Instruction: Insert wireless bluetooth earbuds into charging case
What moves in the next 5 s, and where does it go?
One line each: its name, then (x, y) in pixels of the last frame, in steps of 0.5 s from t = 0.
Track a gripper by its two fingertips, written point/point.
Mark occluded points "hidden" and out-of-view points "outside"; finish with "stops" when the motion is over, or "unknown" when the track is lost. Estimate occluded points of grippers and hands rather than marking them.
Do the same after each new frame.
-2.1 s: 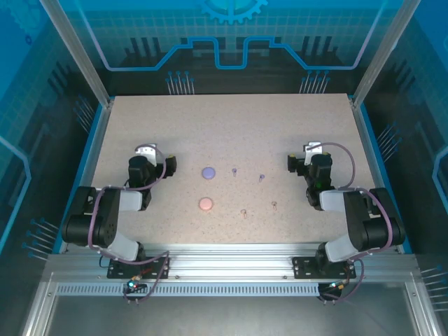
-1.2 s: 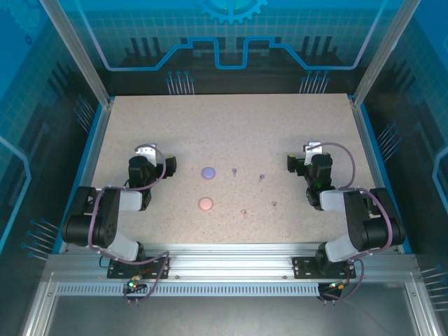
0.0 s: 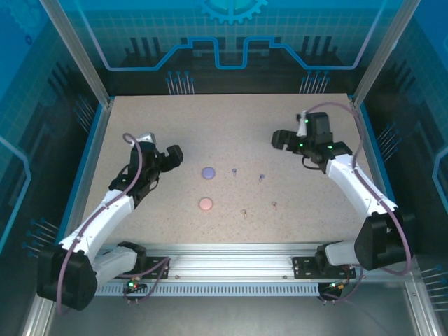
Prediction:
pink round charging case: (206, 204) (206, 204) (206, 204) (206, 204) (212, 201) (218, 198) (218, 198) (218, 198) (218, 198) (216, 198) (213, 197)
robot's left gripper: (150, 156)/(174, 148) (143, 169)/(162, 153) (133, 162)/(149, 144) (134, 162)/(150, 143) (138, 161)/(152, 142) (141, 160)/(154, 141) (152, 165)/(165, 147) (164, 196)/(175, 176) (165, 192)/(175, 173) (165, 190)/(176, 170) (181, 196)/(193, 179)
robot's right gripper: (278, 134)/(299, 140) (209, 187)/(230, 177) (196, 202)/(213, 190) (198, 209)/(213, 197) (201, 204)/(212, 197) (211, 195)/(225, 195) (203, 185)/(225, 188) (217, 186)/(237, 187) (205, 198)/(225, 200) (196, 198)/(216, 200) (221, 182)/(238, 182)

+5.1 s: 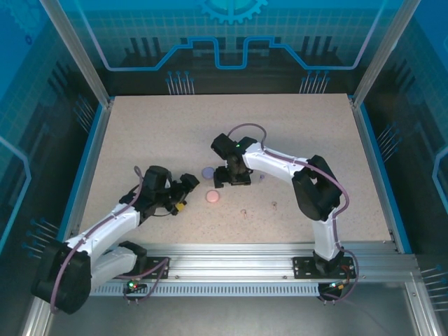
robot's left gripper: (184, 199)/(197, 182) (184, 197)/(198, 180) (181, 191)/(194, 174) (183, 192)/(197, 176) (190, 198)/(204, 183) (193, 201)/(203, 190) (198, 201)/(207, 191) (202, 201)/(209, 194) (204, 202)/(211, 195) (207, 199)/(213, 194) (208, 194)/(211, 191)
robot's right gripper: (221, 182)/(239, 182) (222, 183)/(240, 182) (220, 182)/(241, 181) (219, 181)/(240, 180) (216, 181)/(234, 179) (219, 186)/(234, 184) (217, 189)/(231, 188) stops

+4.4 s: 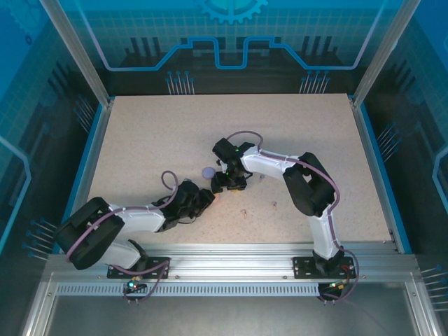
pink round charging case: (213, 197) (213, 196) (213, 196) (212, 196) (209, 193) (211, 186) (220, 181) (220, 181) (220, 181) stops
robot's left gripper: (206, 200)/(212, 194) (208, 195)/(212, 192) (207, 194)/(211, 190) (208, 192)/(211, 189) (204, 192)/(207, 190) (208, 182)/(210, 181) (214, 177)/(217, 176) (214, 177)/(217, 177) (214, 177)/(216, 177) (214, 175)/(217, 175) (215, 174)/(217, 173)
robot's right gripper: (217, 189)/(231, 188) (218, 188)/(233, 188) (219, 188)/(233, 188) (219, 188)/(233, 187) (220, 174)/(236, 176) (225, 174)/(240, 178) (222, 171)/(236, 174) (223, 175)/(236, 178) (228, 178)/(241, 182) (233, 176)/(244, 180) (228, 179)/(237, 182)

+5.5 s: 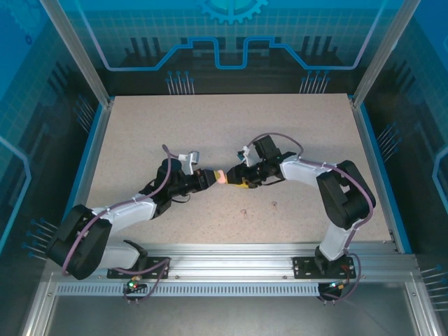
pink round charging case: (221, 177) (221, 174) (222, 174) (216, 186) (210, 197) (210, 197) (210, 197) (210, 197) (210, 196) (214, 184) (220, 163)
robot's left gripper: (215, 173)/(217, 173) (216, 171)/(218, 170) (216, 170)/(218, 170) (217, 169)/(217, 169) (218, 173)/(218, 173) (188, 167)/(203, 160) (164, 180)/(177, 164) (159, 181)/(173, 165) (160, 182)/(174, 166) (168, 180)/(180, 163) (193, 166)/(200, 149)
robot's right gripper: (226, 179)/(235, 182) (228, 173)/(235, 176) (226, 173)/(232, 176) (226, 174)/(230, 176) (225, 175)/(229, 177) (218, 183)/(231, 184) (209, 190)/(224, 187) (205, 192)/(217, 188) (208, 193)/(214, 191) (215, 180)/(220, 180) (220, 156)/(224, 159)

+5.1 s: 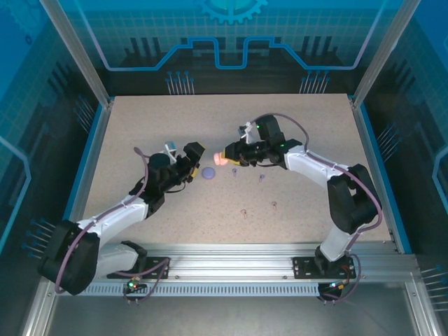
pink round charging case: (221, 159) (223, 157) (222, 156) (222, 155) (221, 155) (219, 159) (218, 161) (216, 161) (214, 162) (211, 163) (209, 163)
robot's left gripper: (196, 160)/(203, 145) (211, 155)/(217, 144) (214, 152)/(218, 143) (216, 153)/(219, 144) (211, 154)/(215, 145) (213, 154)/(215, 148) (213, 153)/(215, 149) (213, 152)/(214, 150) (212, 152)/(213, 151) (211, 155)/(211, 154) (208, 154)/(208, 154)
robot's right gripper: (223, 153)/(226, 156) (225, 150)/(228, 154) (225, 150)/(227, 153) (225, 149)/(227, 152) (224, 147)/(227, 151) (220, 152)/(223, 156) (219, 152)/(223, 157) (219, 153)/(224, 159) (222, 148)/(229, 157) (217, 163)/(228, 164) (215, 164)/(226, 164)

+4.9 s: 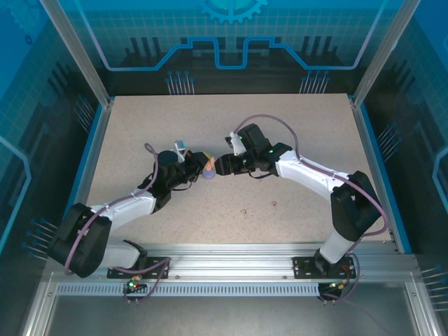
pink round charging case: (209, 163) (209, 164) (211, 164) (212, 164) (214, 165) (228, 173) (230, 173) (230, 173) (230, 173) (229, 175) (229, 184)
purple earbud: hidden (234, 171) (234, 171) (234, 171) (234, 171) hidden hidden hidden hidden (243, 165) hidden
robot's left gripper: (208, 154)/(208, 154) (209, 154)/(209, 154) (211, 154)/(211, 154) (212, 154)/(212, 154) (211, 155)/(214, 150) (211, 159)/(216, 150) (208, 162)/(215, 151) (187, 162)/(198, 146) (188, 162)/(199, 145) (184, 160)/(195, 143) (183, 159)/(194, 142)
robot's right gripper: (216, 164)/(228, 164) (212, 163)/(222, 162) (213, 162)/(220, 162) (215, 163)/(219, 162) (216, 162)/(220, 162) (217, 163)/(220, 163) (222, 167)/(234, 169) (224, 164)/(241, 169) (220, 161)/(236, 165) (209, 162)/(222, 165) (209, 172)/(223, 173)

